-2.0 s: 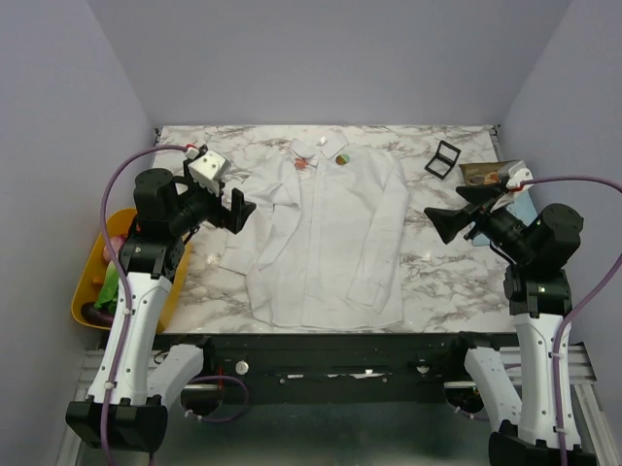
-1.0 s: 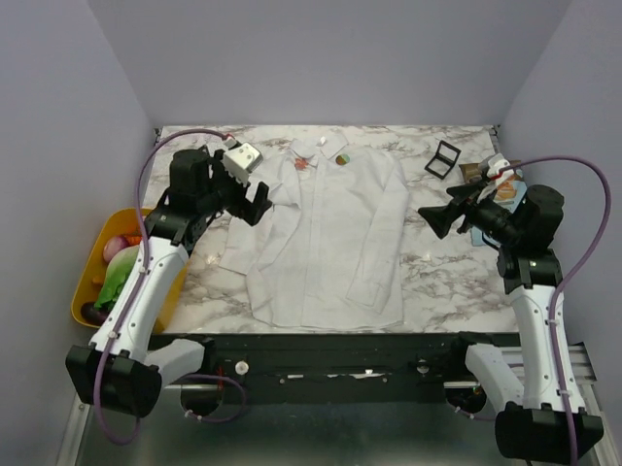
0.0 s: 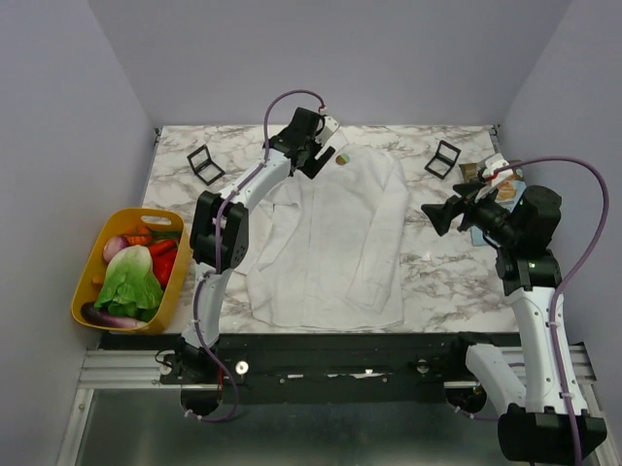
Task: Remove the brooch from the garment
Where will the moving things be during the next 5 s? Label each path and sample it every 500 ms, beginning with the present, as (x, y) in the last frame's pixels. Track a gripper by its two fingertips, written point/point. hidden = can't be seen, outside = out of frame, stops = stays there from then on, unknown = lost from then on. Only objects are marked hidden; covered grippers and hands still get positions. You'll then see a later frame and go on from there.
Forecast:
robot's left gripper: (288, 148)/(311, 167) (293, 156)/(313, 174) (292, 158)/(311, 175) (287, 158)/(301, 174) (292, 156)/(302, 175) (296, 154)/(304, 171) (294, 154)/(299, 171) (294, 155)/(299, 172) (298, 158)/(301, 171) (300, 165)/(302, 169) (299, 162)/(299, 162)

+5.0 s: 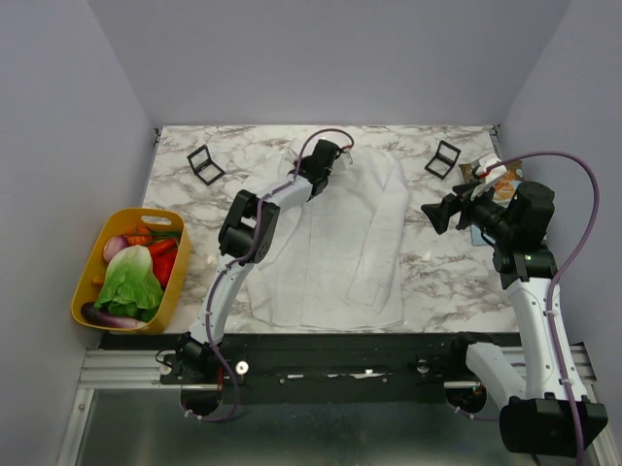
round green and gold brooch: hidden hidden (341, 164) (337, 173) (320, 177) (326, 190) (326, 196) (332, 194) (332, 193) (324, 181) (320, 177)
white shirt: (322, 236) (322, 236) (322, 237) (322, 241) (321, 244) (320, 248) stops
robot's left gripper: (299, 162)/(299, 162) (297, 162)/(297, 162) (300, 159)/(300, 159) (305, 180)/(305, 180) (314, 182)/(314, 182) (321, 192)/(321, 192) (322, 198)/(322, 198) (328, 197)/(328, 197) (328, 196)/(328, 196) (317, 181)/(317, 181) (316, 180)/(316, 180)
robot's right gripper: (423, 205)/(453, 188) (423, 205)/(453, 188) (419, 209)/(447, 189) (395, 216)/(417, 191) (375, 201)/(392, 178) (357, 201)/(371, 179) (352, 200)/(361, 185) (347, 192)/(356, 179) (346, 193)/(355, 181) (342, 201)/(355, 182) (327, 194)/(350, 173)

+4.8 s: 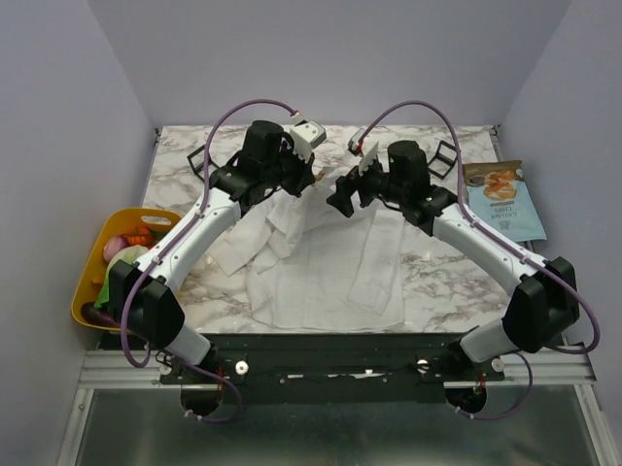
round green and gold brooch: (320, 176) (321, 180) (321, 183) (322, 186) (323, 188) (325, 185) (323, 182) (322, 181) (323, 187) (325, 194) (328, 201)
robot's left gripper: (315, 179)/(315, 179) (317, 183)/(317, 183) (317, 190)/(317, 190) (318, 186)/(318, 186) (319, 190)/(319, 190) (320, 188)/(320, 188) (318, 183)/(318, 183) (318, 184)/(318, 184) (321, 188)/(321, 188) (324, 191)/(324, 191) (327, 195)/(327, 195)
robot's right gripper: (329, 199)/(350, 176) (326, 192)/(349, 172) (333, 178)/(355, 160) (330, 178)/(350, 162) (323, 190)/(338, 174) (327, 192)/(344, 178) (329, 190)/(349, 175) (325, 193)/(345, 179) (315, 203)/(333, 188) (319, 212)/(337, 187) (334, 213)/(346, 183)

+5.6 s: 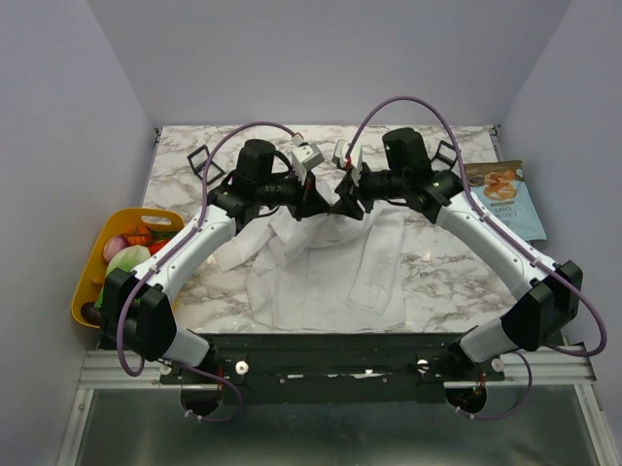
round green and gold brooch: (331, 209) (333, 213) (333, 216) (333, 218) (333, 221) (334, 223) (334, 221) (333, 222) (332, 221) (332, 216) (332, 211)
robot's left gripper: (332, 208)/(332, 208) (332, 213)/(332, 213) (333, 214)/(333, 214) (332, 215)/(332, 215) (332, 218)/(332, 218) (333, 221)/(333, 221) (332, 220)/(332, 220) (332, 219)/(332, 219) (332, 220)/(332, 220) (330, 215)/(333, 222) (322, 205)/(330, 225)
robot's right gripper: (330, 211)/(335, 192) (337, 214)/(339, 203) (335, 218)/(335, 212) (337, 217)/(337, 210) (335, 218)/(335, 206) (334, 219)/(334, 210) (334, 217)/(334, 209) (334, 218)/(334, 214) (334, 219)/(334, 212) (334, 215)/(334, 215) (335, 209)/(335, 209)

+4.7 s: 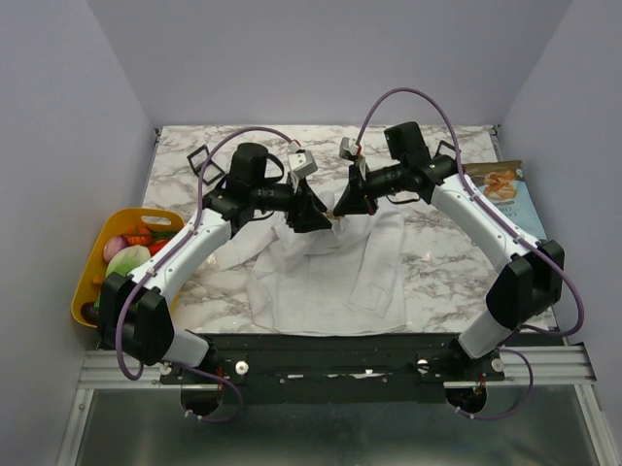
robot's left gripper: (327, 209)/(333, 225) (321, 204)/(329, 223) (322, 205)/(330, 223) (329, 202)/(338, 217) (334, 204)/(342, 217) stops

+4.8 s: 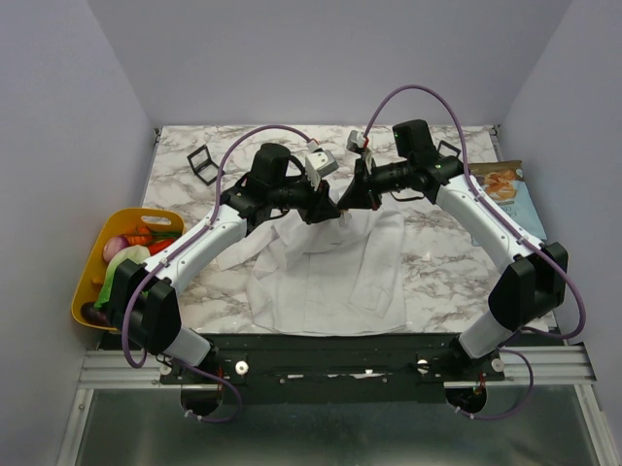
round green and gold brooch: (341, 211) (341, 211) (341, 211) (341, 211) (341, 211) (342, 212) (343, 212) (340, 212) (338, 208) (338, 198) (339, 195)
robot's left gripper: (337, 208)/(341, 213) (337, 208)/(341, 213) (337, 207)/(341, 213) (336, 206)/(341, 214) (335, 204)/(341, 215) (333, 202)/(342, 216) (333, 201)/(343, 216) (329, 198)/(340, 214) (324, 196)/(335, 212) (324, 202)/(334, 220) (328, 205)/(336, 215)
robot's right gripper: (337, 206)/(337, 206) (337, 206)/(337, 206) (338, 206)/(338, 206) (338, 207)/(338, 207) (338, 207)/(338, 207) (338, 208)/(338, 208) (339, 208)/(339, 208) (339, 208)/(339, 208) (341, 206)/(341, 206) (341, 194)/(341, 194) (341, 192)/(341, 192)

